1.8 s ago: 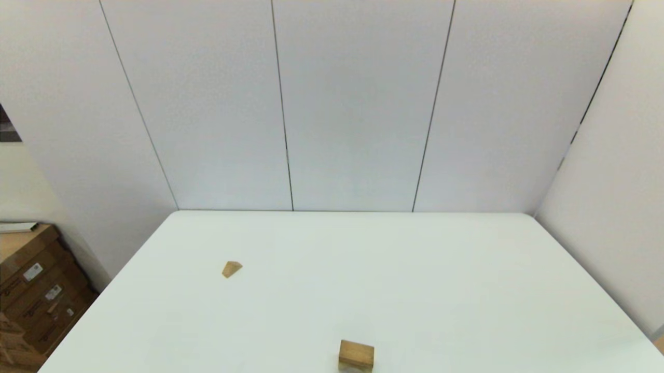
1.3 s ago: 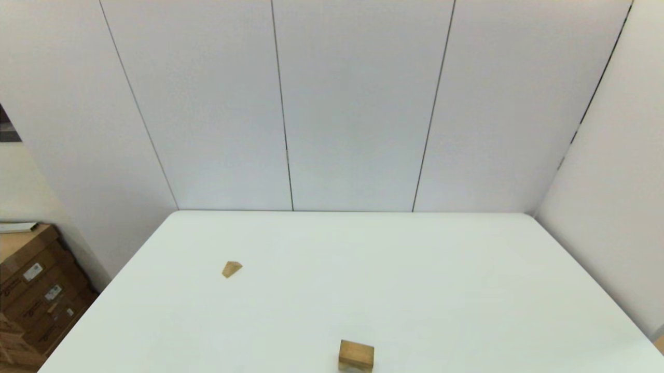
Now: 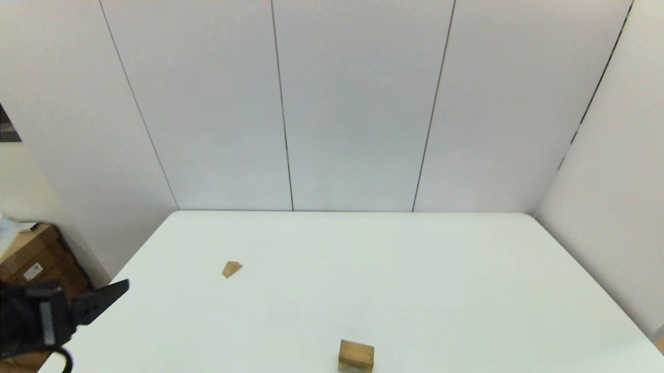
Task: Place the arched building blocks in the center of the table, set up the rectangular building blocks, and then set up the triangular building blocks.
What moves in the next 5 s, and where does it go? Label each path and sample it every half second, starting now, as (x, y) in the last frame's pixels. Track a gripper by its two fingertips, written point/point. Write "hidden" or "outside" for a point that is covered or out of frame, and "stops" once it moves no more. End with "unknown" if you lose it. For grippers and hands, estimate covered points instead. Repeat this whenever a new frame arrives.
triangular wooden block: (231, 268) (231, 268) (231, 268) (231, 268) (231, 268) (231, 268) (231, 268) (231, 268) (230, 262) (243, 255) (285, 257)
black robot gripper: (129, 286)/(128, 280) (218, 257)/(217, 254) (233, 269)/(226, 263) (240, 273)/(223, 264) (243, 274)/(220, 262) (247, 273)/(222, 262) (249, 272)/(225, 261) (244, 269)/(227, 262) (239, 262)/(227, 257) (252, 256)/(241, 250) (294, 258)/(284, 250)

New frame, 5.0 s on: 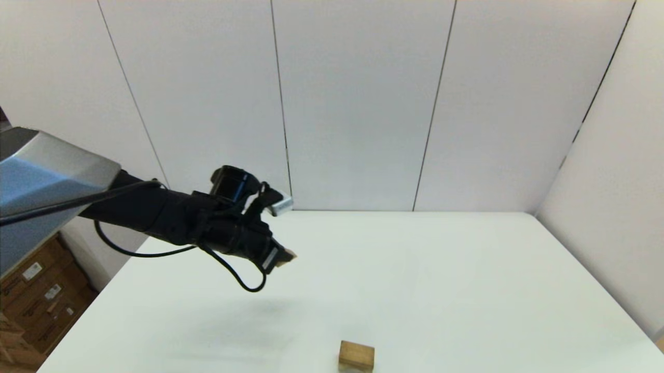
triangular wooden block: (285, 257) (322, 307) (355, 351) (364, 354) (357, 355) (353, 355) (356, 353) stops
black robot gripper: (294, 258)/(284, 250) (330, 313)/(322, 299) (362, 361)/(356, 342) (373, 364)/(366, 344) (367, 367)/(362, 346) (365, 368)/(360, 346) (368, 363)/(363, 343) stops

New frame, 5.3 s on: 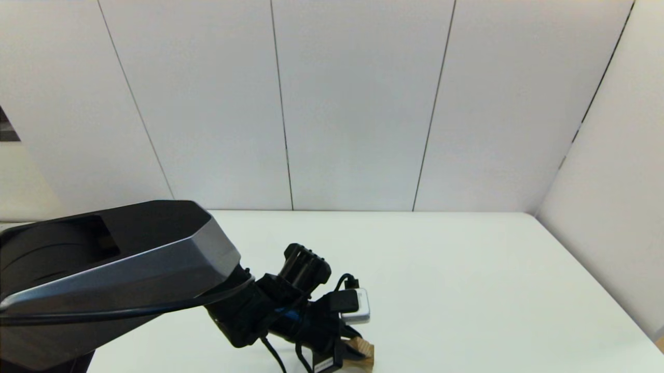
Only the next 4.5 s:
black robot gripper: (367, 357)/(362, 337) (368, 356)/(363, 334) (370, 364)/(358, 319) (344, 305)/(325, 252) outside outside outside outside outside outside

